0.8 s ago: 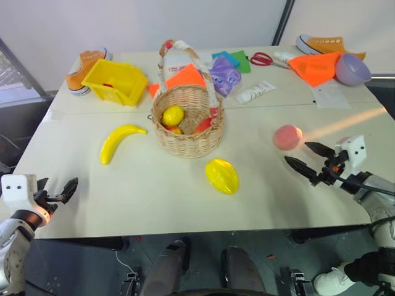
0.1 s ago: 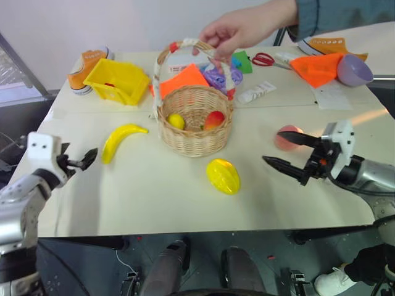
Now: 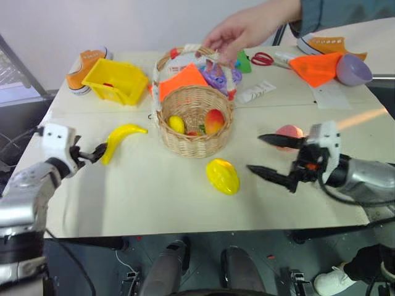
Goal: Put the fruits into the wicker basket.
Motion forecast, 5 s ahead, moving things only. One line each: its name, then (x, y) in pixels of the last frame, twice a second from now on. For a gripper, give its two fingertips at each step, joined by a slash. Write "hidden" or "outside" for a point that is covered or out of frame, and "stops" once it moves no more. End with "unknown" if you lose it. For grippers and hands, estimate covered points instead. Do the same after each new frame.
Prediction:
yellow banana: (118, 138) (118, 138) (115, 137) (183, 105) (197, 116) (196, 120) (195, 120) stops
yellow starfruit: (223, 176) (223, 176) (223, 176) (223, 176) (224, 175) (223, 175) (207, 130) (202, 110) (203, 118) stops
pink peach: (288, 138) (288, 138) (288, 138) (288, 138) (288, 138) (288, 138) (288, 138) (288, 138) (290, 136) (292, 135) (264, 123)
left gripper: (81, 136)/(107, 143) (103, 136)/(121, 142) (102, 139)/(119, 142) (167, 107)/(181, 113) (183, 95)/(198, 111) (172, 132)/(185, 153) (160, 148)/(172, 171) (173, 145)/(186, 170) (198, 149)/(210, 175) (207, 152)/(218, 178) (185, 146)/(198, 170)
right gripper: (246, 165)/(258, 137) (213, 182)/(222, 148) (212, 179)/(222, 146) (222, 164)/(233, 133) (218, 181)/(230, 155) (220, 179)/(229, 167) (207, 130)/(215, 125) (209, 108)/(220, 92) (251, 127)/(270, 109) (278, 139)/(299, 124) (253, 133)/(273, 114)

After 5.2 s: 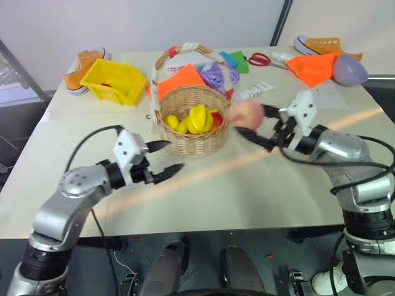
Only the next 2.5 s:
wicker basket: (194, 113) (194, 113) (194, 113) (196, 110) (317, 96) (323, 101)
yellow banana: (193, 120) (193, 120) (189, 120) (197, 118) (314, 105) (320, 109)
yellow starfruit: (200, 118) (201, 118) (197, 118) (205, 115) (320, 102) (327, 108)
pink peach: (245, 115) (186, 105) (182, 103) (188, 101) (308, 88) (315, 95)
yellow lemon: (174, 122) (172, 122) (169, 122) (175, 119) (289, 96) (297, 100)
red-orange mango: (214, 121) (213, 121) (210, 121) (217, 120) (333, 110) (338, 116)
left gripper: (171, 142)/(185, 164) (155, 138)/(171, 158) (159, 134)/(174, 155) (163, 136)/(178, 157) (173, 134)/(188, 155) (156, 141)/(173, 156)
right gripper: (235, 128)/(254, 105) (190, 112)/(210, 91) (218, 97)/(241, 75) (225, 83)/(232, 84) (356, 85)/(362, 80) (352, 124)/(379, 120)

